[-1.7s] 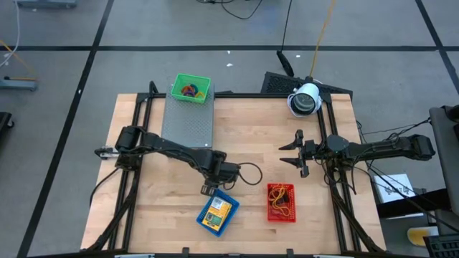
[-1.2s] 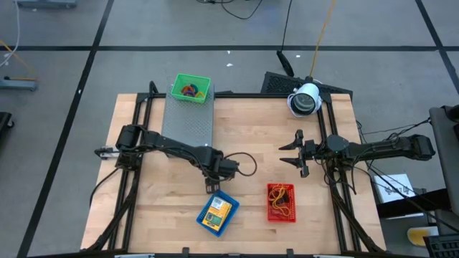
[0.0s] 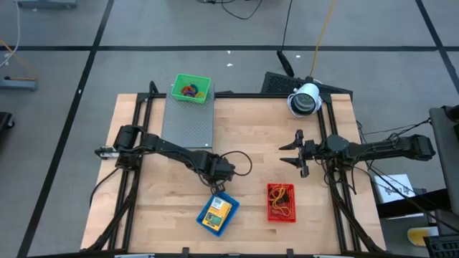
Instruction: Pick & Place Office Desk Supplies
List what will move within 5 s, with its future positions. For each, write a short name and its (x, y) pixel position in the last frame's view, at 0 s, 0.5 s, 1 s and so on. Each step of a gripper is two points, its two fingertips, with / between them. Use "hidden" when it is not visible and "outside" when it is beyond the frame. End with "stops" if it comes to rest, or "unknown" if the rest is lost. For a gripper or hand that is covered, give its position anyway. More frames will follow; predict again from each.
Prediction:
robot's left gripper: (215, 179)/(216, 180) (217, 186)/(218, 186) (219, 185)/(219, 186) (217, 180)/(220, 188) (219, 175)/(221, 184) (219, 172)/(221, 180) stops

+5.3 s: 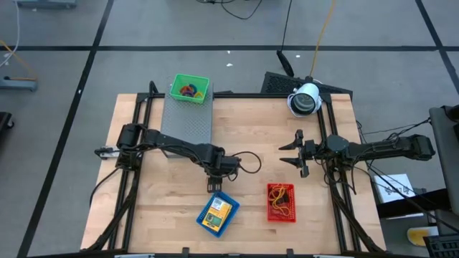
robot's left gripper: (217, 170)/(217, 179) (218, 171)/(218, 180) (219, 172)/(219, 180) (219, 173)/(220, 177) (219, 176)/(219, 176) (232, 176)/(232, 177) (254, 181)/(254, 181) (274, 197)/(274, 197) (285, 198)/(285, 198) (283, 197)/(283, 197) (283, 194)/(283, 201)

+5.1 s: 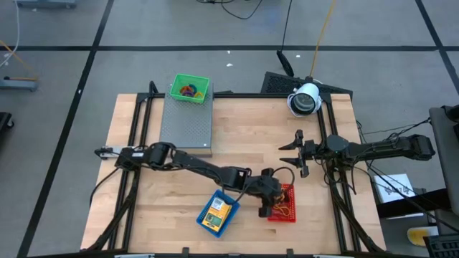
robot's left gripper: (283, 193)/(283, 202) (274, 186)/(273, 196) (233, 175)/(235, 184) (212, 178)/(216, 186) (195, 189)/(201, 194) (197, 203)/(203, 208) (200, 209)/(206, 215) (201, 212)/(207, 217) (201, 210)/(204, 212) (207, 213)/(208, 214) (209, 211)/(209, 211)

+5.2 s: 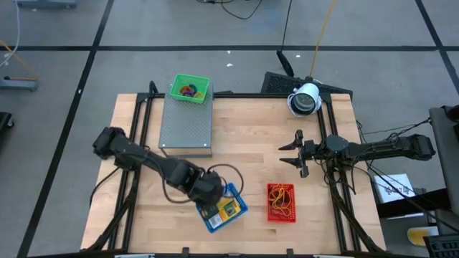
blue basket with yellow boxes: (222, 208) (220, 167) (205, 140) (191, 132) (176, 128) (168, 124) (169, 120) stops
robot's left gripper: (209, 202)/(209, 202) (207, 168)/(207, 169) (193, 144)/(193, 144) (172, 132)/(173, 132) (160, 138)/(161, 138) (157, 131)/(158, 130) (159, 126)/(159, 126) (157, 125)/(159, 125) (157, 123)/(161, 123) (154, 124)/(164, 124) (159, 118)/(168, 122)

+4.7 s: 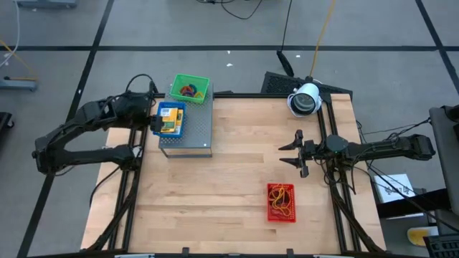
robot's left gripper: (155, 121)/(165, 122) (168, 120)/(175, 126) (192, 131)/(193, 143) (180, 139)/(177, 154) (176, 148)/(173, 162) stops

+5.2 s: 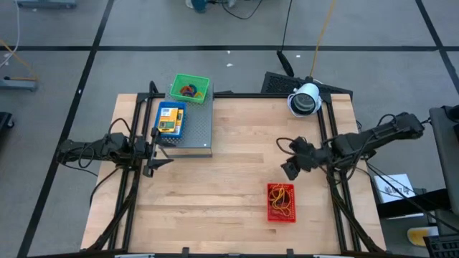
red basket with yellow cord: (281, 203) (281, 203) (281, 203) (281, 203) (281, 203) (281, 203) (282, 206) (275, 193) (245, 169) (218, 147) (202, 138)
thin red band: (282, 199) (282, 199) (282, 199) (282, 199) (282, 199) (282, 199) (281, 202) (273, 190) (244, 166) (216, 144) (200, 134)
robot's right gripper: (280, 164)/(284, 160) (292, 188)/(299, 186) (288, 201)/(297, 198) (298, 198)/(308, 197) (292, 205)/(301, 204) (291, 206)/(299, 205) (294, 206)/(294, 206) (282, 191)/(282, 191) (262, 165)/(262, 165) (229, 142)/(229, 142) (213, 132)/(213, 132)

